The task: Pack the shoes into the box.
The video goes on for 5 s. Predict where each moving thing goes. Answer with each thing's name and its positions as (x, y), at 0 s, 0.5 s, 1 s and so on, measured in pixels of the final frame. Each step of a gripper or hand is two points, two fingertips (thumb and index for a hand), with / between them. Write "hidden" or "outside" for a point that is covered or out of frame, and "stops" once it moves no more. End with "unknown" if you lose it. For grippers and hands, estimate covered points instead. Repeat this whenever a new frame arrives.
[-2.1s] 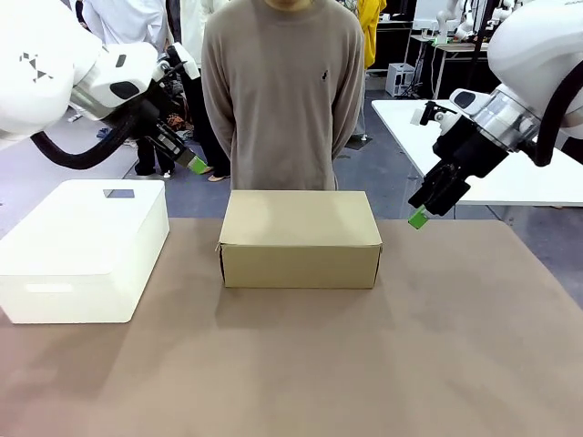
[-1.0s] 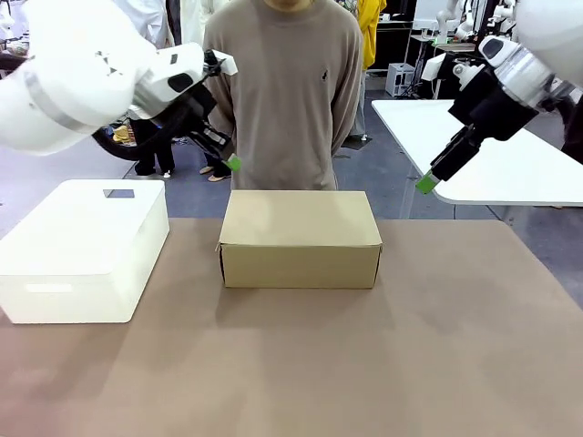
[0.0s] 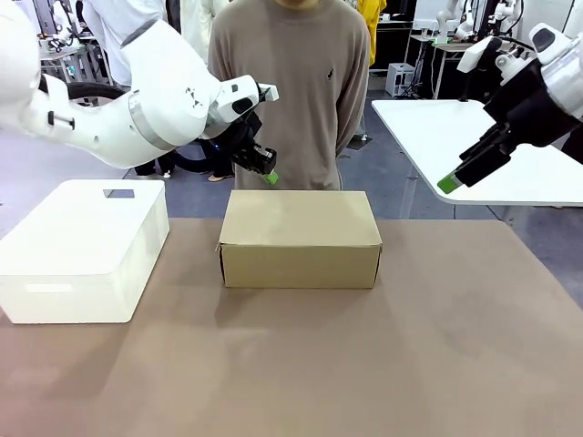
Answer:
robot's left gripper: (276, 179)/(275, 179) (275, 180)/(275, 180) (279, 178)/(279, 178) (292, 179)/(292, 179) (300, 189)/(300, 189) (301, 202)/(301, 202) (297, 185)/(297, 185) (276, 186)/(276, 186) (283, 186)/(282, 186) (283, 185)/(283, 185) (280, 185)/(276, 184)

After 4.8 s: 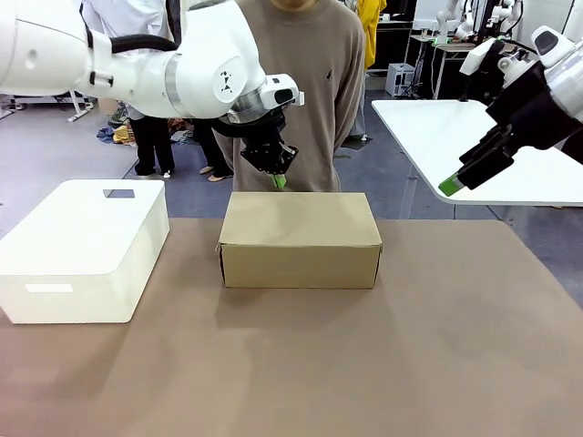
brown cardboard shoe box: (300, 239) (300, 239) (300, 239) (300, 239) (306, 229) (382, 183) (464, 147) (479, 155) stops
hand on the left: outside outside (221, 217)/(214, 228) (224, 205)/(219, 231) (231, 193)/(226, 223) (315, 165)/(326, 196) (447, 140)/(453, 159) (469, 154)/(481, 172) (466, 158)/(480, 177) (471, 150)/(482, 165) (467, 154)/(478, 169)
hand on the right: outside outside (359, 204)/(366, 217) (370, 198)/(381, 226) (367, 182)/(379, 206) (408, 130)/(412, 140) (436, 105)/(437, 115) (439, 117)/(439, 126) (435, 120)/(435, 129) (442, 116)/(439, 123) (444, 117)/(437, 126)
robot's left gripper: (283, 184)/(283, 184) (269, 201)/(254, 195) (237, 212)/(210, 196) (214, 221)/(186, 199) stops

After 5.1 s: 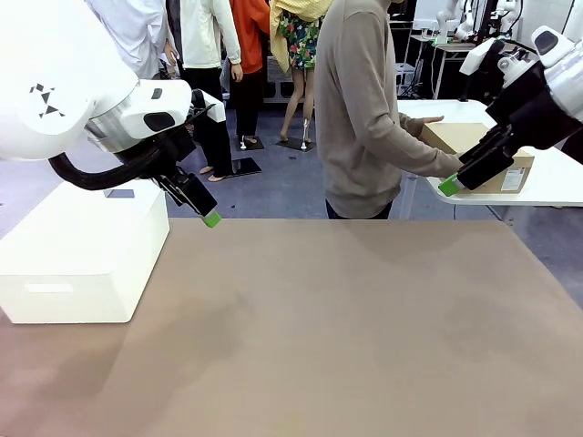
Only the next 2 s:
hand on the left: (465, 156)/(477, 171) (459, 148)/(469, 160) (424, 119)/(429, 129) (381, 133)/(387, 141) (420, 142)/(423, 150)
hand on the right: (444, 117)/(435, 127) (426, 117)/(424, 125) (417, 124)/(419, 132) outside outside

